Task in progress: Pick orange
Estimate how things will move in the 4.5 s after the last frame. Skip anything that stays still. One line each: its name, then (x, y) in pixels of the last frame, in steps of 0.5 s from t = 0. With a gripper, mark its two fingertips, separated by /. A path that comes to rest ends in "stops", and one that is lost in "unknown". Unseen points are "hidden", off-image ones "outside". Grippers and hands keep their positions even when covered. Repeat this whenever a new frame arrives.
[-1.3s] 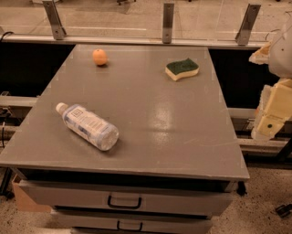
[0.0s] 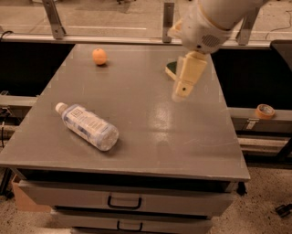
robot gripper: (178, 99)/(169, 33) (158, 87)/(153, 22) (147, 81)/(147, 18) (124, 75)/(135, 22) (99, 68)/(120, 29) (87, 67)/(110, 34) (83, 69)/(105, 40) (90, 67)/(105, 47) (92, 64)/(102, 51) (93, 63)/(99, 52)

